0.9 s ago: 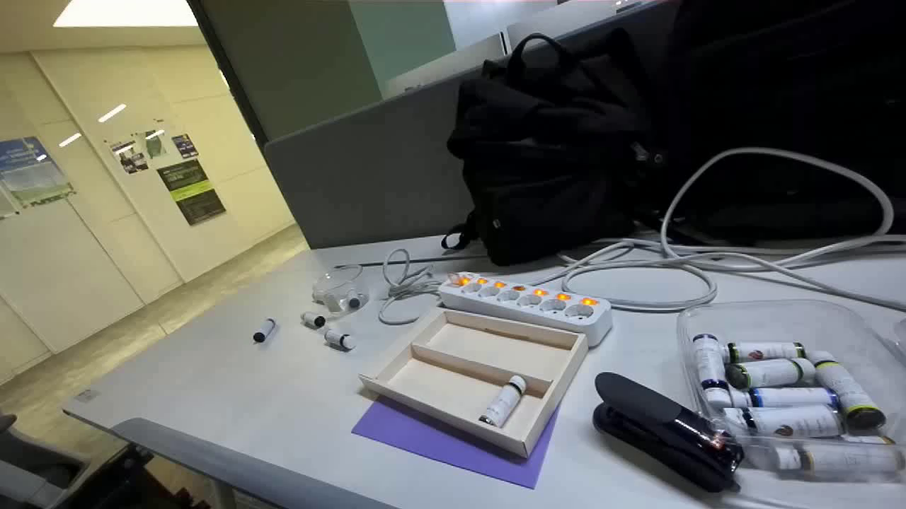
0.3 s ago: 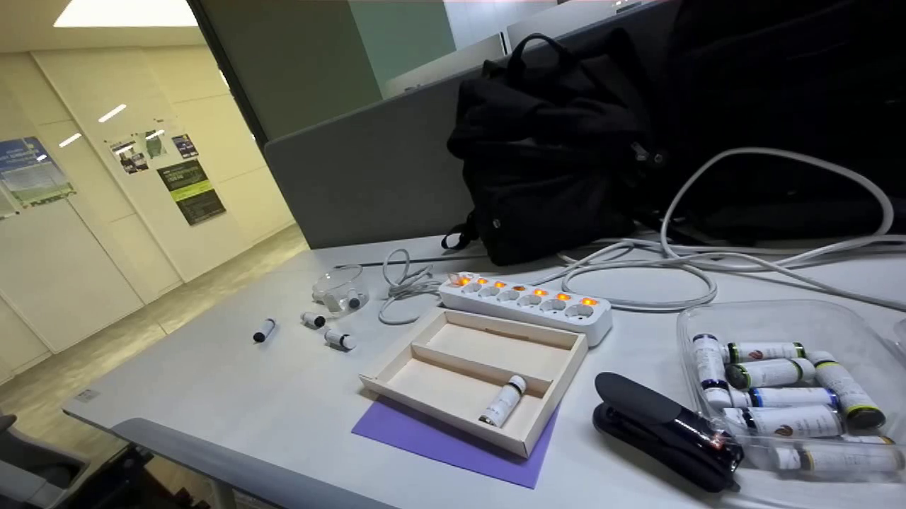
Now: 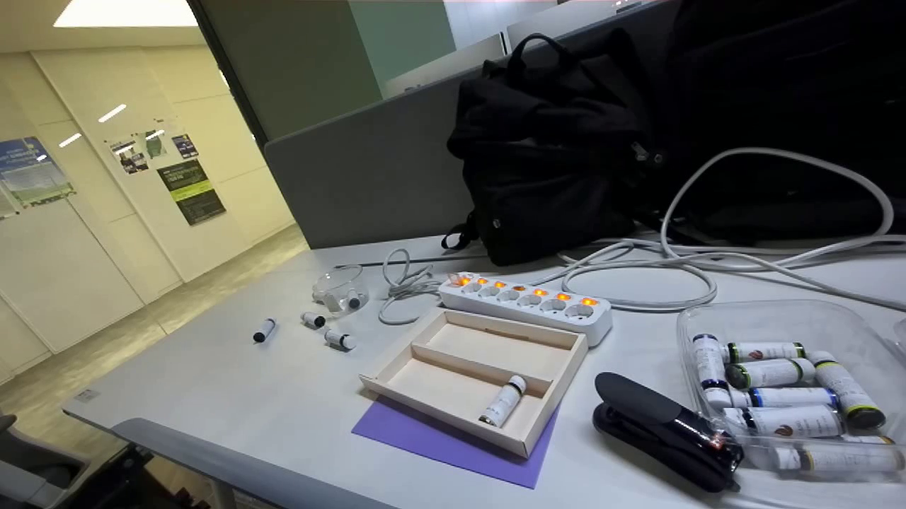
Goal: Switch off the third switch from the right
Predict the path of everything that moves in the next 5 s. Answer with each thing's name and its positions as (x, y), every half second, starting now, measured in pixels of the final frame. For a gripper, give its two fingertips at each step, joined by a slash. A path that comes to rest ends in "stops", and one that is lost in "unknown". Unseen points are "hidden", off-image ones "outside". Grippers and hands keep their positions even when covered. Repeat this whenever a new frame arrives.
gripper: outside outside outside outside/(395, 2) (552, 43)/(482, 71) (554, 42)/(485, 69) (555, 56)/(487, 81) (541, 218)/(503, 219) (529, 283)/(524, 283) (528, 274)/(527, 274) (534, 288)/(534, 288)

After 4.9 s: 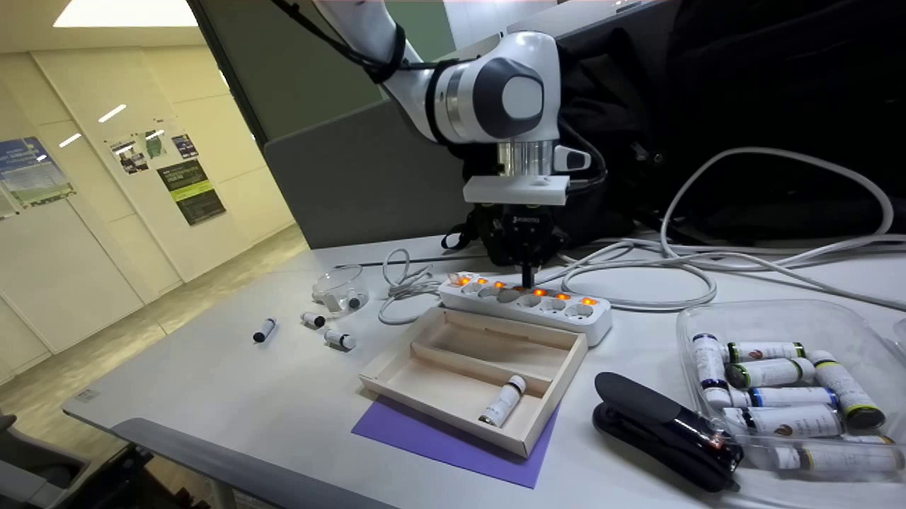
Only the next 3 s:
gripper: (531, 287)/(530, 287) (537, 287)/(536, 287) (537, 287)/(537, 287) (535, 292)/(535, 292) (534, 294)/(533, 294) (546, 259)/(535, 259) (567, 208)/(526, 209)

